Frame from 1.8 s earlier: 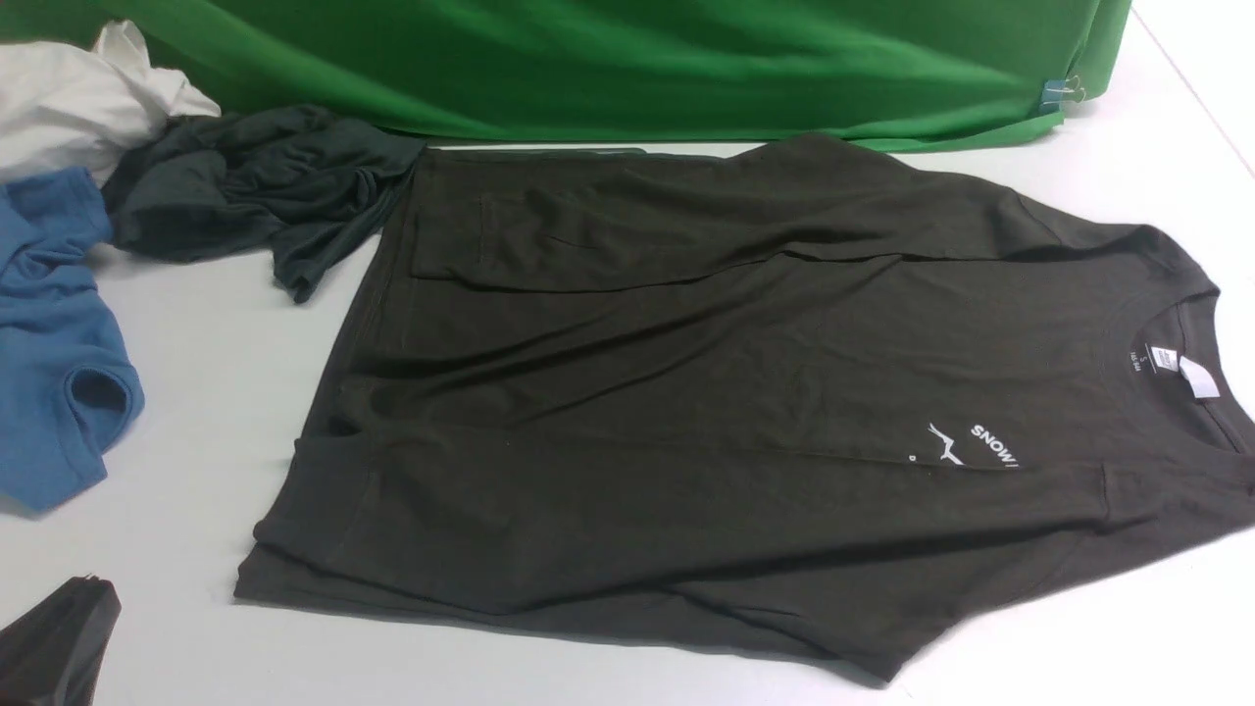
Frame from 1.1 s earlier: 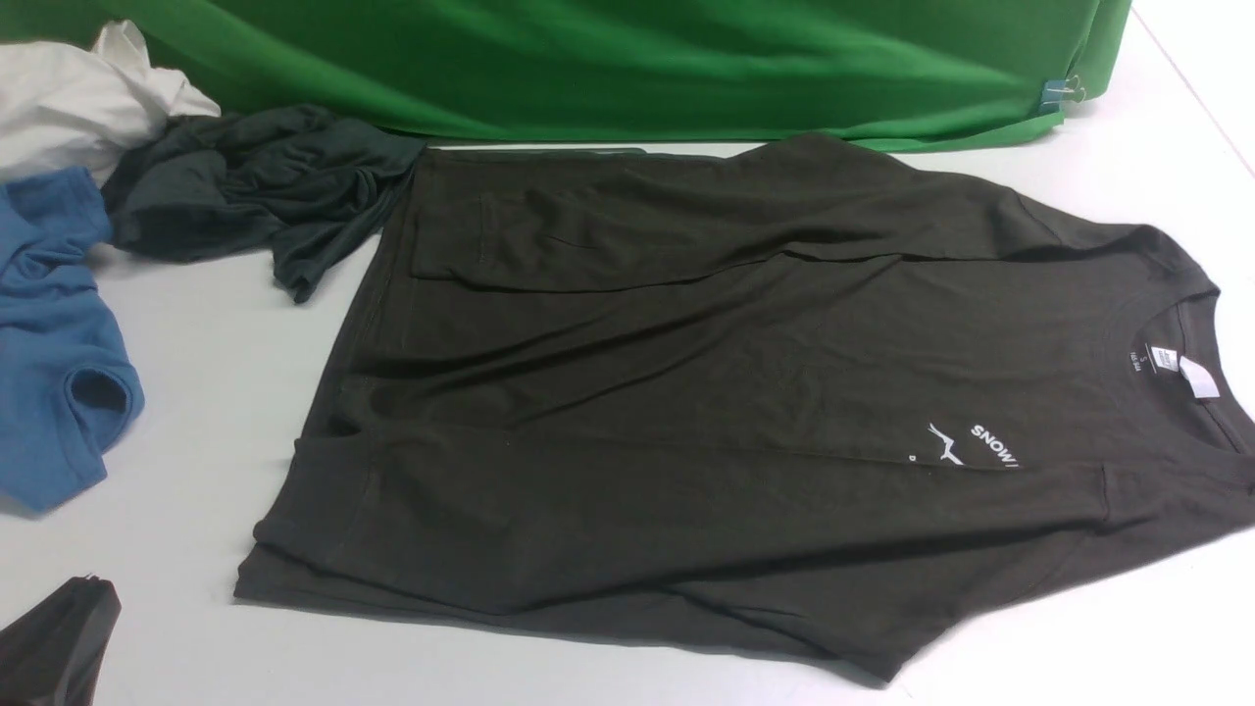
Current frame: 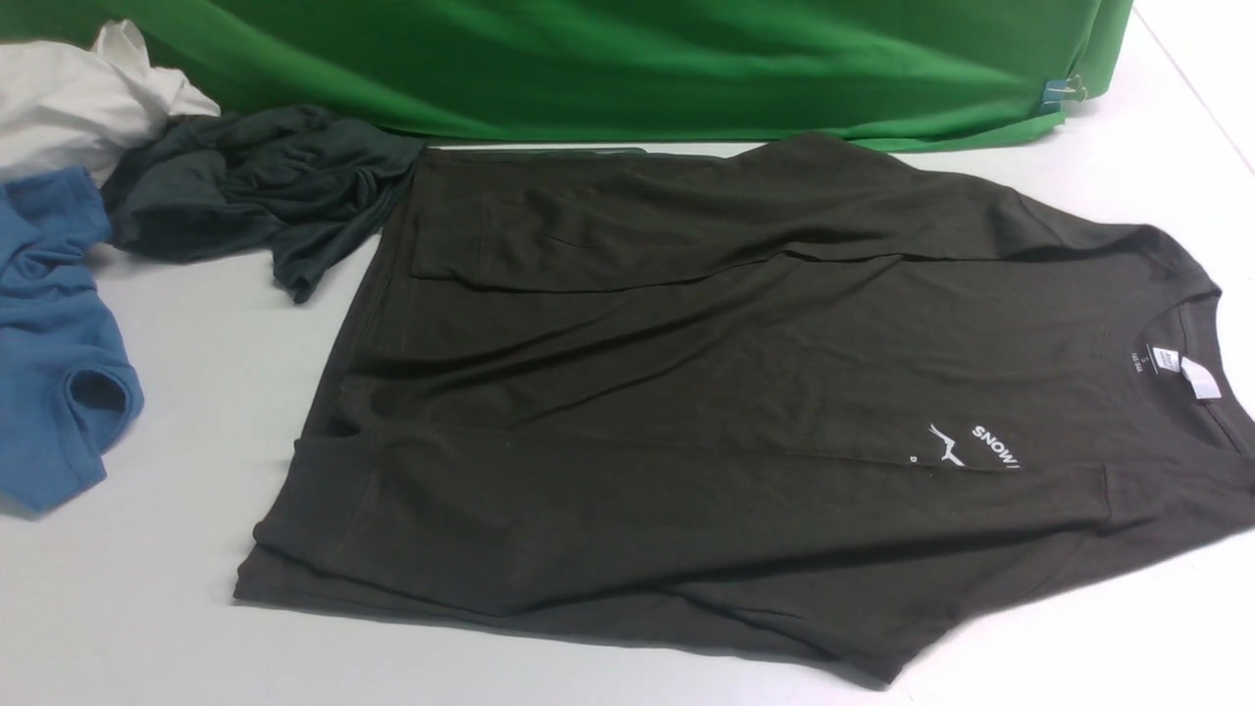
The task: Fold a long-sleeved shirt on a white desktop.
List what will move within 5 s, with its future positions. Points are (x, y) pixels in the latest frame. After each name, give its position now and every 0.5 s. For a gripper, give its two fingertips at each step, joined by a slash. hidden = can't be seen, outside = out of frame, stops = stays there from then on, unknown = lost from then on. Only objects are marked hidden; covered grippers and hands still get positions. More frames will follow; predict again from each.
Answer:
robot's left gripper: outside outside (105, 94)/(113, 93) (260, 262)/(292, 266) (369, 380)/(419, 424) (399, 429)/(420, 482) (406, 450)/(408, 454) (420, 315)/(422, 319) (443, 265)/(445, 268) (379, 216)/(438, 243) (377, 231)/(460, 218)
robot's right gripper: outside outside outside (1185, 263)/(1233, 260) (1156, 291)/(1202, 285) (1156, 295)/(1203, 290) (1157, 302)/(1203, 296) (1157, 303)/(1203, 295) (1157, 303)/(1203, 295) (1156, 297)/(1203, 289) (1150, 281)/(1196, 274)

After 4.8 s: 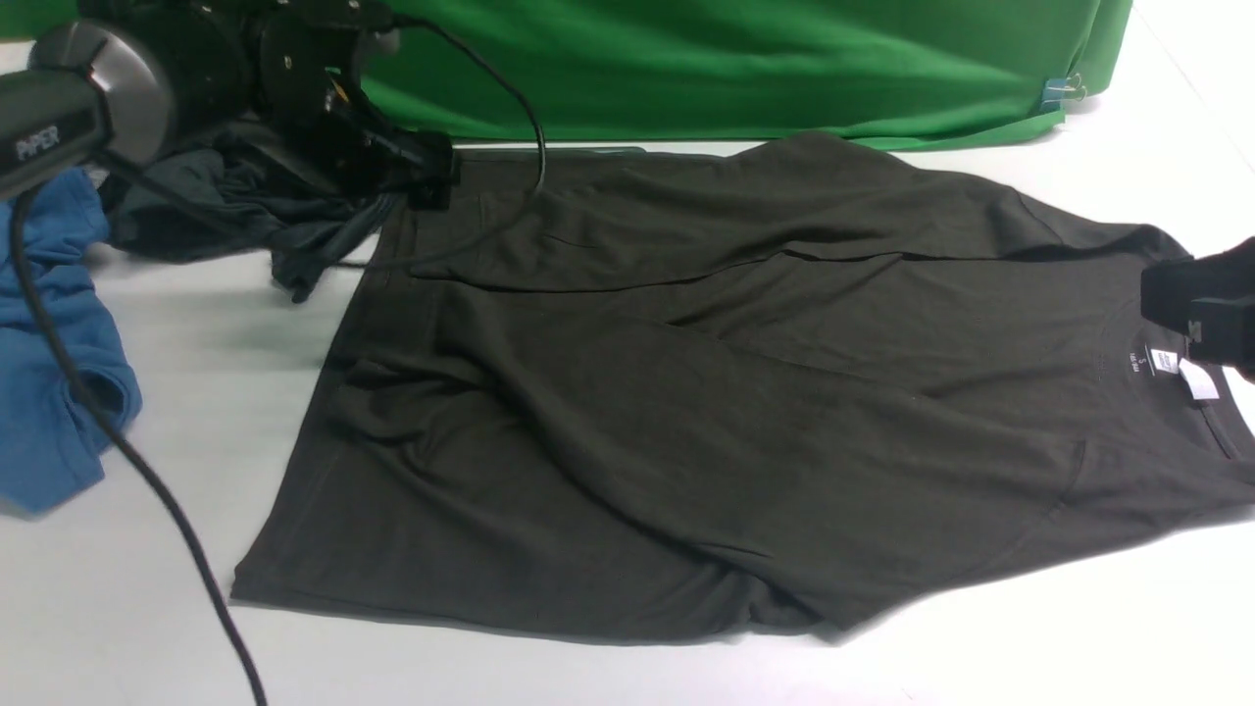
robot's left gripper: (351, 191)/(442, 199) (421, 255)/(492, 237) (445, 250)/(465, 247) (448, 216)/(450, 216) (407, 179)/(410, 178) (382, 216)/(384, 215) (279, 285)/(324, 283) (247, 546)/(349, 524) (279, 576)/(337, 560) (307, 560)/(311, 559) (297, 519)/(300, 518)
robot's right gripper: (1153, 290)/(1199, 282) (1150, 276)/(1195, 269) (1149, 265)/(1195, 258) (1149, 264)/(1195, 257) (1149, 263)/(1195, 257) (1149, 265)/(1195, 259) (1149, 267)/(1196, 260) (1141, 339)/(1188, 330) (1127, 394)/(1172, 381) (931, 582)/(982, 504) (837, 655)/(868, 570)

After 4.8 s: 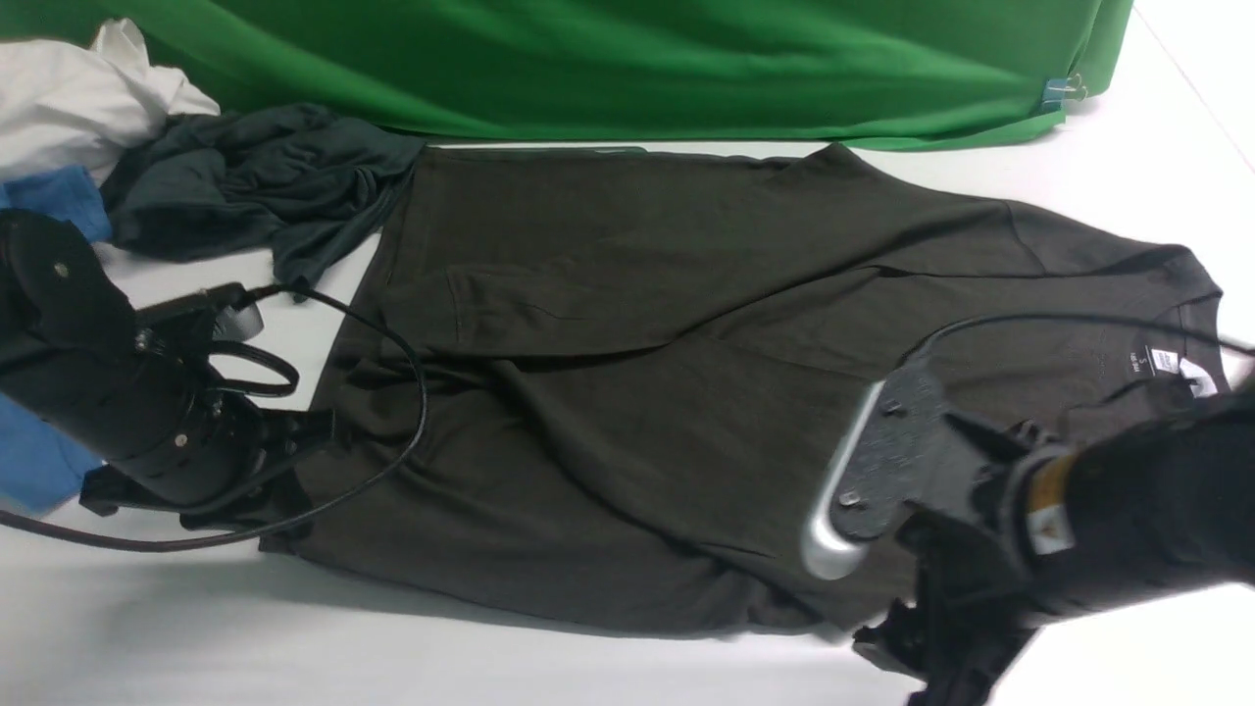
dark long-sleeved shirt: (730, 388) (730, 388) (744, 410) (757, 437) (756, 399) (751, 355) (757, 327) (765, 329) (765, 329) (768, 329) (778, 331)
robot's left gripper: (298, 522)/(302, 521) (297, 520)/(300, 519) (290, 509)/(294, 508) (265, 558)/(269, 557) (266, 530)/(269, 530) (297, 226)/(300, 225) (415, 135)/(430, 133) (338, 124)/(429, 119) (313, 355)/(403, 311) (354, 404)/(428, 349) (387, 375)/(398, 370)
robot's right gripper: (871, 645)/(905, 556) (820, 658)/(843, 599) (858, 631)/(860, 625) (913, 685)/(916, 679) (873, 591)/(876, 585) (882, 289)/(885, 284) (825, 187)/(836, 172) (860, 107)/(942, 62) (998, 132)/(1095, 123) (983, 230)/(1076, 222) (1015, 264)/(1073, 255)

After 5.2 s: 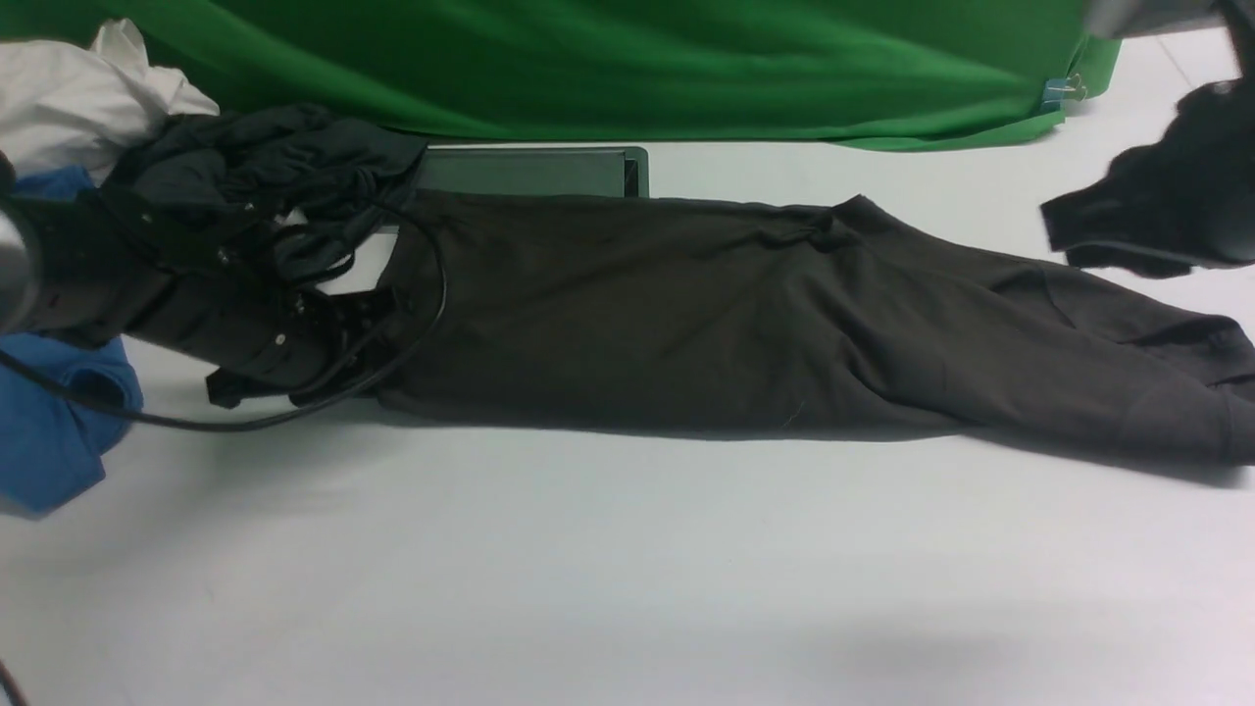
dark long-sleeved shirt: (782, 331) (850, 349) (917, 367) (984, 384) stops
robot's left gripper: (381, 381)/(392, 376) (272, 312)/(285, 306) (808, 90)/(823, 89) (1179, 452)/(1214, 464) (869, 152)/(978, 189) (569, 183)/(650, 183) (547, 326)/(549, 326) (540, 347)/(542, 348) (542, 348)/(544, 348) (601, 319)/(621, 319) (748, 354)/(842, 355)
robot's right gripper: (1069, 246)/(1077, 245) (1155, 175)/(1158, 175) (1155, 166)/(1160, 166) (1168, 160)/(1178, 159) outside (998, 313)/(1061, 295) (884, 369)/(944, 358) (962, 313)/(967, 313) (1134, 117)/(1153, 112) (1204, 46)/outside (977, 104)/(1055, 87)

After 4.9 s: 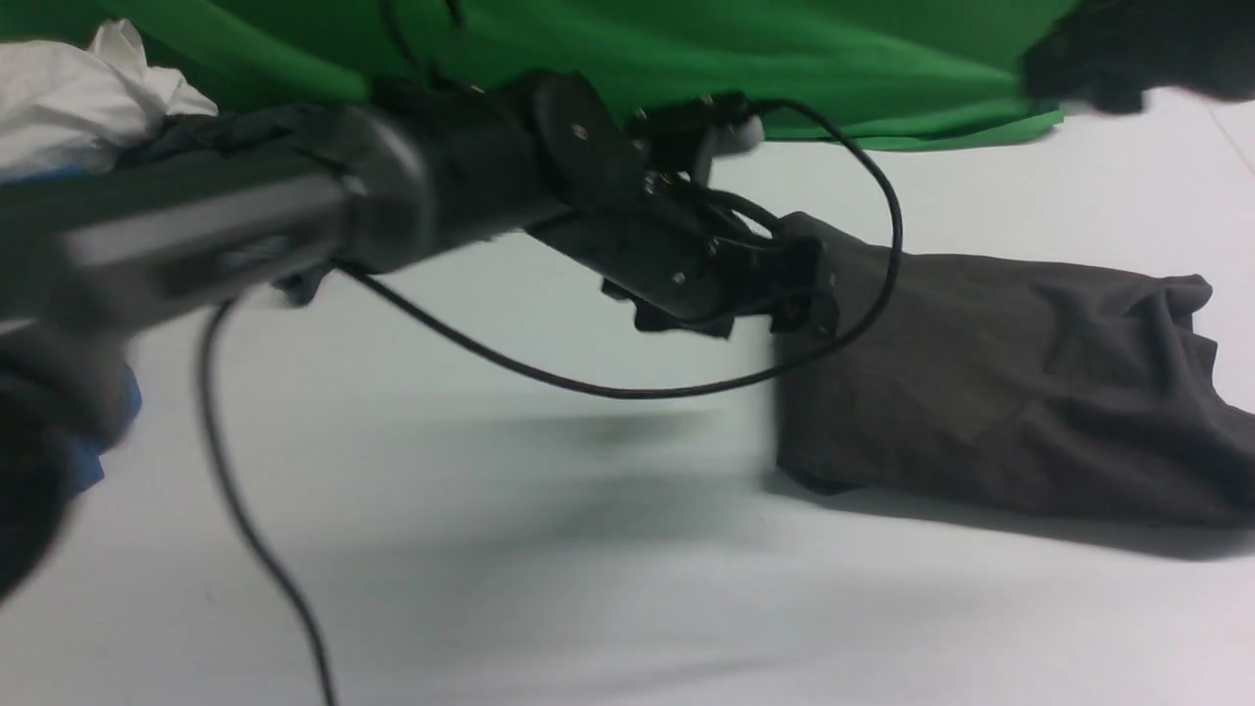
dark long-sleeved shirt: (990, 380) (990, 380) (883, 369) (608, 341) (590, 338) stops
robot's left gripper: (738, 328)/(832, 330) (797, 387)/(874, 380) (711, 333)/(722, 332) (408, 409)/(419, 407) (341, 377)/(397, 374) (263, 223)/(374, 210) (124, 409)/(215, 442) outside outside (81, 617)/(85, 617) (77, 609)/(81, 609)
robot's right gripper: (1024, 80)/(1103, 71) (1096, 47)/(1185, 24) (1109, 46)/(1192, 25) (1015, 69)/(1019, 68) (935, 146)/(944, 143) (1165, 213)/(1184, 206) outside outside outside stops

